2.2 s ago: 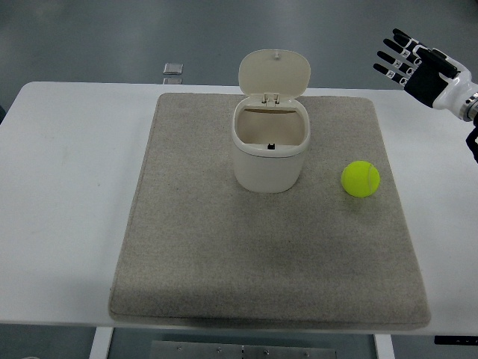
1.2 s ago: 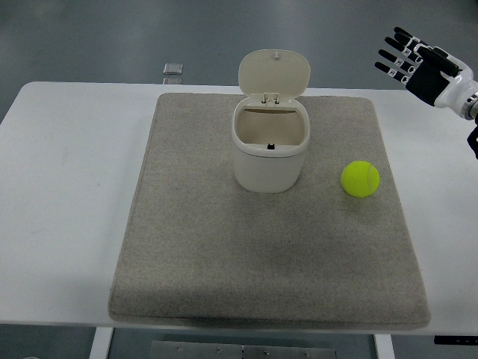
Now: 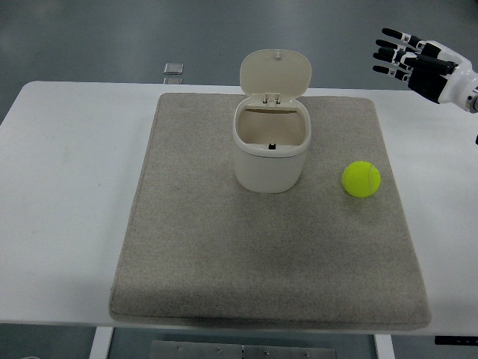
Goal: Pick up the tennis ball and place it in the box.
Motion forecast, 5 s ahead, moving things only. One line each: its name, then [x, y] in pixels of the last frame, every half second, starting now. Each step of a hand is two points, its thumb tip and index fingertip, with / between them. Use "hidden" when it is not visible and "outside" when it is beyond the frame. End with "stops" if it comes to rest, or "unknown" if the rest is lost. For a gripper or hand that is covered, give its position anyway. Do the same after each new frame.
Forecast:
yellow tennis ball: [360, 179] [360, 179] [360, 179] [360, 179] [360, 179] [360, 179] [364, 183] [365, 181] [364, 180] [370, 181] [376, 181]
black and white robot hand: [380, 51]/[384, 31] [376, 63]/[377, 33] [372, 102]/[362, 61] [370, 153]/[348, 108] [372, 186]/[345, 144] [361, 202]/[335, 161] [360, 205]/[334, 170] [366, 198]/[339, 161] [368, 199]/[341, 160] [369, 201]/[346, 171] [368, 200]/[350, 180]

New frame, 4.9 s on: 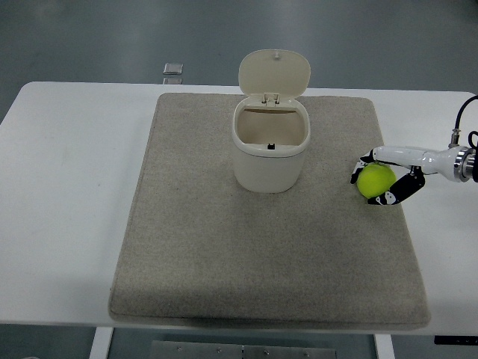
yellow tennis ball: [376, 181] [374, 180] [386, 178] [386, 178] [386, 178] [386, 178] [386, 178] [386, 178] [387, 178] [387, 174] [379, 151]
black and white robot hand: [369, 201]/[352, 182] [365, 198]/[346, 177] [363, 194]/[343, 175] [368, 194]/[342, 164] [391, 187]/[364, 156] [394, 191]/[365, 155] [396, 200]/[365, 157] [393, 203]/[365, 162] [390, 200]/[364, 165] [388, 194]/[365, 167] [379, 171]/[356, 142]

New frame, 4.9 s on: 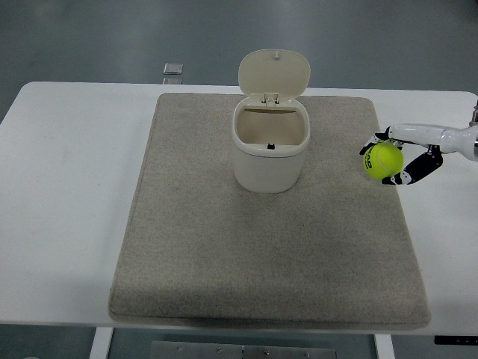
yellow tennis ball: [383, 162] [363, 111] [314, 111] [283, 114] [281, 118] [280, 125] [281, 143] stops
black and white robot hand: [383, 181]/[361, 153] [362, 135]/[337, 103] [315, 135]/[286, 104] [284, 137]/[255, 107] [281, 141]/[255, 110] [283, 144]/[254, 109] [297, 137]/[262, 87] [330, 84]/[298, 26] [343, 53]/[329, 2] [352, 44]/[351, 12] [357, 43]/[360, 29]

